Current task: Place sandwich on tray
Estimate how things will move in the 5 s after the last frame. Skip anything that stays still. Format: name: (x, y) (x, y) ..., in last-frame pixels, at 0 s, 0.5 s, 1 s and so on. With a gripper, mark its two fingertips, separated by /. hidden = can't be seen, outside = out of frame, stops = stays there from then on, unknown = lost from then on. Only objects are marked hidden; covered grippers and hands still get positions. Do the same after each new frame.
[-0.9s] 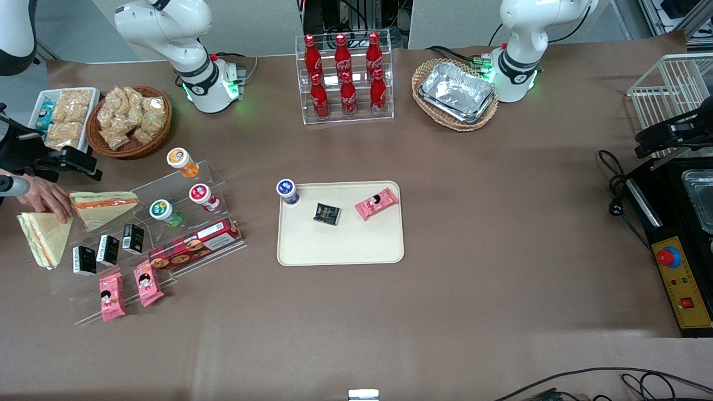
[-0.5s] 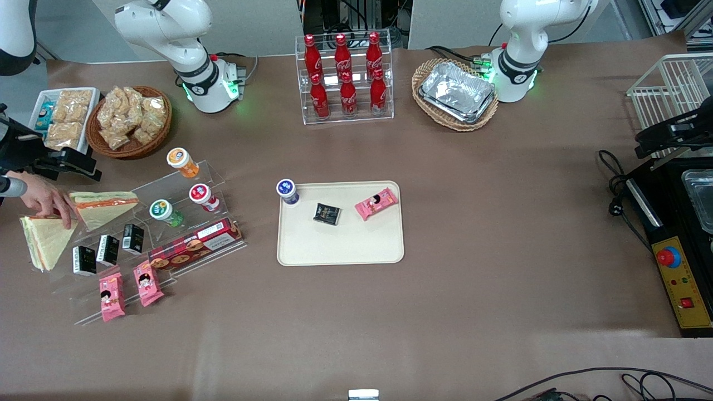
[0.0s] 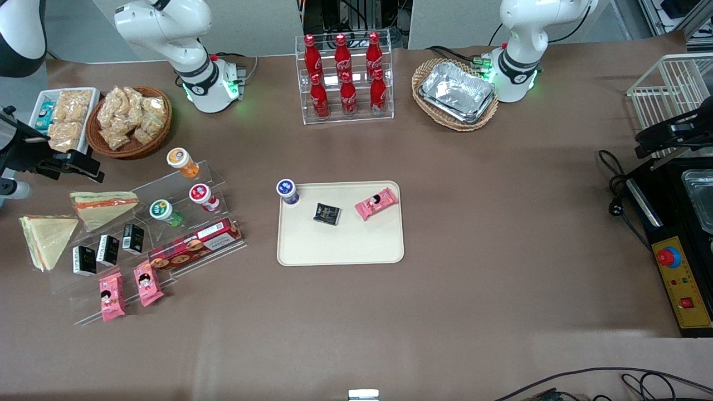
triangular sandwich: (48, 239) (48, 239) (48, 239) (48, 239) (48, 239) (48, 239) (48, 239) (49, 239) (52, 236) (56, 233) (86, 227)
robot gripper: (102, 179)/(98, 167) (76, 180)/(73, 171) outside (16, 208)/(16, 201) (39, 220)/(40, 212) (49, 224)/(48, 215) (55, 227)/(53, 218) (56, 227)/(54, 218) (56, 226)/(54, 217) (56, 225)/(54, 216) (82, 221)/(80, 211)

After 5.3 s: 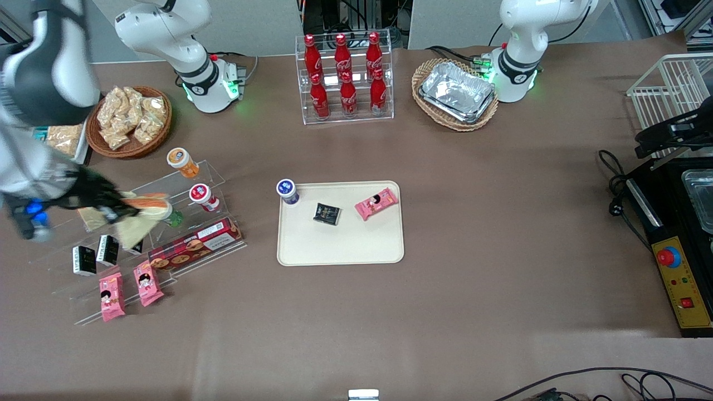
triangular sandwich: (140, 218) (221, 212) (273, 227) (323, 244) (328, 247) stops
robot gripper: (135, 215)/(133, 204) (211, 215)/(217, 202) (269, 231)/(273, 218) (327, 247)/(328, 235) (331, 251)/(331, 238) (333, 256)/(333, 240) (334, 264)/(334, 238) (279, 260)/(277, 239) (222, 252)/(219, 235) (165, 242)/(162, 229) (110, 233)/(108, 223)

